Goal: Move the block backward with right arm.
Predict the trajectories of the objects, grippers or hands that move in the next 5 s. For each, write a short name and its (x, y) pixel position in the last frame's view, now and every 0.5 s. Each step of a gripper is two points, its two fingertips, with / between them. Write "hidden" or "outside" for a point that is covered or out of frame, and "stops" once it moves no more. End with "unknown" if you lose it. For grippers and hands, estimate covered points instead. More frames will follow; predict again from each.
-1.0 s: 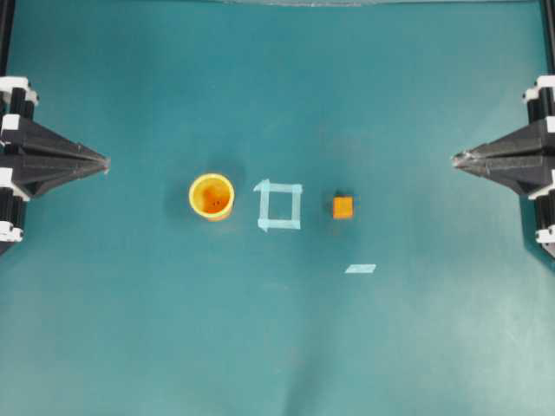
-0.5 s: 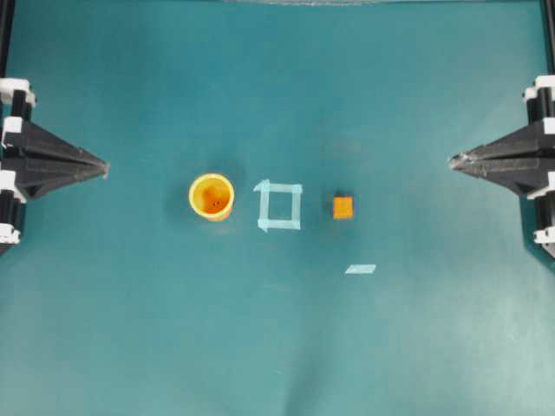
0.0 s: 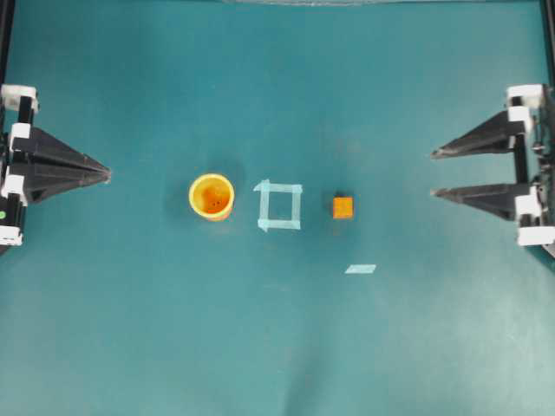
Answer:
orange block: (343, 207) (343, 207) (343, 207) (343, 207) (343, 207) (342, 199) (342, 160) (341, 130) hidden hidden hidden
robot's left gripper: (108, 163)/(108, 172) (108, 163)/(107, 172) (106, 161)/(105, 170) (106, 160)/(105, 170) (106, 161)/(105, 170) (106, 161)/(105, 170) (104, 160)/(103, 170) (99, 158)/(98, 168) stops
robot's right gripper: (440, 209)/(435, 143) (394, 218)/(392, 158) (352, 227)/(352, 172) (339, 225)/(341, 174) (336, 229)/(337, 180) (337, 223)/(338, 186) (333, 192)/(336, 152) (329, 135)/(339, 97) (341, 59)/(358, 23) (334, 10)/outside (334, 8)/outside

